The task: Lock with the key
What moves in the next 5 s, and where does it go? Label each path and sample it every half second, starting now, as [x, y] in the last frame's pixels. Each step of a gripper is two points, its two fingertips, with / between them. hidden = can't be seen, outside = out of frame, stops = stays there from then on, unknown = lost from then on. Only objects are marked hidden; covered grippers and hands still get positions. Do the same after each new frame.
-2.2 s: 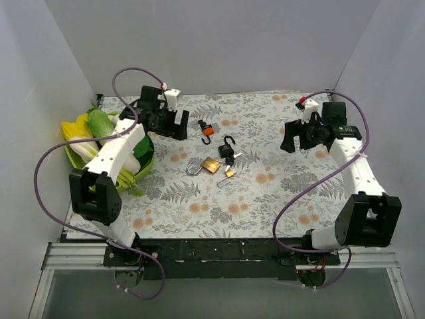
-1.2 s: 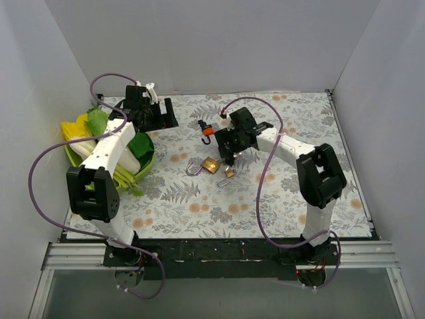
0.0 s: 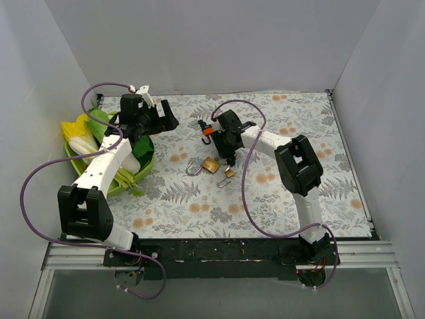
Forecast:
black padlock: [226, 148] [238, 136] [230, 160] [227, 169] [226, 178] [224, 180] [223, 182] [223, 181] [223, 180] [224, 179] [227, 171]
black-headed key bunch: [231, 161] [250, 152] [249, 173] [246, 181] [244, 187] [242, 188] [239, 191] [241, 191] [243, 190] [244, 190] [247, 182]
robot's left gripper: [158, 127]/[179, 122] [179, 131]/[192, 144] [212, 153]/[210, 180] [220, 160]/[217, 181] [224, 174]/[223, 180] [223, 176]/[223, 179] [221, 177]/[220, 180] [222, 176]/[222, 179] [224, 174]/[224, 177] [219, 166]/[216, 192] [211, 159]/[213, 179]
robot's right gripper: [221, 154]/[233, 148] [231, 144]/[238, 135] [231, 170]/[232, 160] [228, 181]/[228, 168] [227, 187]/[226, 174] [227, 188]/[225, 176] [234, 181]/[236, 167] [232, 188]/[229, 183] [229, 189]/[226, 188] [230, 191]/[228, 189] [231, 185]/[231, 180]

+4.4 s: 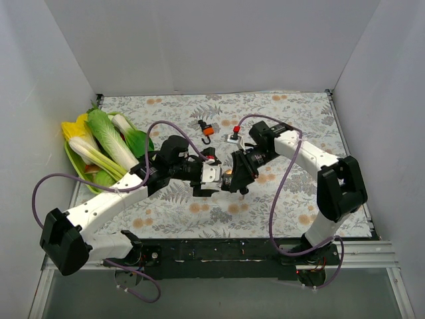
black padlock: [224, 181] [226, 170] [228, 174] [228, 172] [228, 171] [228, 171] [230, 172] [231, 169] [232, 162] [234, 155] [233, 156]
black-headed key bunch: [244, 191] [247, 182] [248, 183] [249, 181] [250, 179] [250, 179] [250, 179] [251, 174] [252, 164] [253, 156] [253, 159]
robot's left gripper: [221, 164]/[219, 191] [209, 160]/[211, 182] [219, 171]/[219, 173] [219, 169]/[220, 180] [219, 175]/[219, 177] [222, 176]/[223, 177] [227, 178]/[227, 179] [229, 181]/[229, 182] [221, 163]/[221, 165] stops
robot's right gripper: [229, 190]/[227, 188] [232, 185]/[231, 179] [232, 183]/[231, 177] [233, 179]/[233, 171] [232, 178]/[232, 170] [229, 179]/[229, 171] [229, 179]/[230, 172] [228, 183]/[229, 176] [234, 173]/[233, 155] [235, 172]/[235, 150] [232, 172]/[230, 156]

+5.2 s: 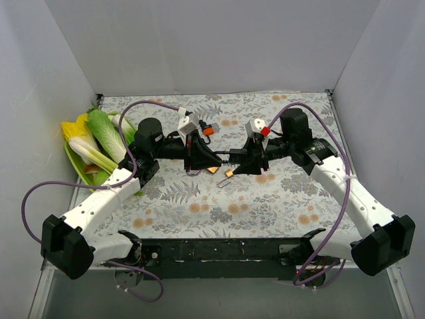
black padlock: [233, 157] [232, 157] [231, 162] [234, 167] [234, 170] [235, 168] stops
black-headed key bunch: [253, 160] hidden hidden hidden hidden hidden [257, 178] [255, 179] stops
robot's left gripper: [222, 161]/[222, 163] [226, 166]/[226, 168] [226, 172]/[227, 174] [225, 173]/[225, 175] [226, 175]/[226, 177] [227, 171]/[227, 173] [226, 169]/[226, 172] [223, 165]/[224, 171] [224, 163]/[225, 167] stops
robot's right gripper: [231, 171]/[230, 164] [230, 172]/[229, 165] [230, 178]/[228, 171] [238, 185]/[234, 165] [239, 182]/[235, 164] [239, 186]/[235, 167] [237, 180]/[236, 172] [235, 182]/[233, 175] stops

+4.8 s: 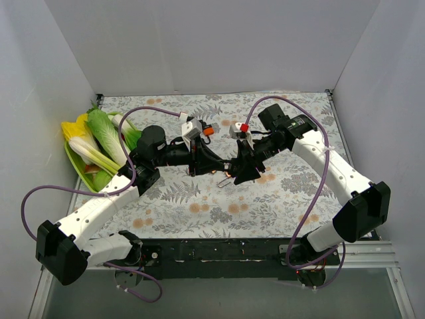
black padlock: [233, 166] [232, 167] [230, 164] [228, 160] [226, 159] [224, 155] [223, 152] [222, 149] [222, 153] [222, 158] [220, 166]
black-headed key bunch: [254, 177] [252, 176] [249, 178] [247, 172] hidden hidden hidden [243, 164] [244, 165] [243, 169] [229, 182]
robot's left gripper: [224, 162]/[225, 165] [225, 161]/[225, 163] [227, 160]/[227, 161] [224, 155]/[224, 157] [220, 152]/[220, 153] [214, 143]/[214, 143] [213, 143]/[214, 143] [214, 143]/[214, 143] [210, 156]/[212, 161] [211, 160]/[211, 161] [217, 165]/[217, 166]
robot's right gripper: [233, 182]/[231, 176] [233, 183]/[231, 176] [230, 182]/[229, 176] [229, 175]/[228, 169] [228, 174]/[225, 166] [229, 169]/[228, 160] [224, 159]/[225, 147] [223, 154]/[223, 150] [225, 162]/[224, 159] [225, 162]/[224, 159] [224, 169]/[223, 166]

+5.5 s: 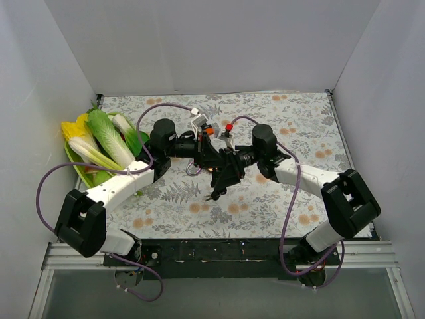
black padlock: [218, 173] [218, 161] [218, 149] [218, 146] [217, 147] [218, 154] [220, 161] [221, 164] stops
black-headed key bunch: [215, 195] [232, 177] hidden hidden [234, 160] [235, 168] [238, 173] [241, 176] stops
robot's left gripper: [229, 164]/[229, 165] [213, 152]/[214, 153] [209, 139]/[210, 139] [209, 140]/[210, 140] [209, 140]/[209, 140] [208, 146]/[210, 147] [210, 160]/[211, 164] [213, 164]/[213, 165] [218, 167]/[219, 168] [222, 168]/[223, 169] [222, 168]/[222, 169]
robot's right gripper: [212, 187]/[210, 185] [221, 169]/[220, 166] [224, 171]/[221, 165] [218, 162]/[221, 149] [212, 160]/[213, 152] [214, 164]/[214, 158] [218, 173]/[217, 169] [219, 176]/[218, 172] stops

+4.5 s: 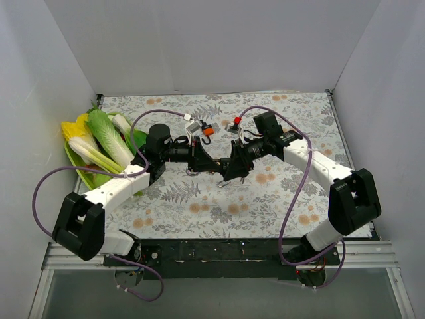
robot's left gripper: [222, 168]/[223, 169] [222, 168]/[223, 169] [224, 174]/[223, 175] [220, 170]/[220, 174] [211, 162]/[212, 166] [209, 163]/[210, 164] [217, 164]/[217, 165] [219, 165]/[219, 166] [219, 161]/[219, 162] [221, 167]/[221, 168] [220, 167]/[220, 167]
robot's right gripper: [221, 178]/[220, 175] [220, 178]/[219, 175] [222, 182]/[221, 180] [222, 179]/[220, 175] [219, 178]/[218, 174] [219, 177]/[217, 173] [219, 178]/[218, 174] [219, 177]/[218, 174] [224, 177]/[222, 169] [238, 169]/[237, 159] [238, 172]/[238, 172]

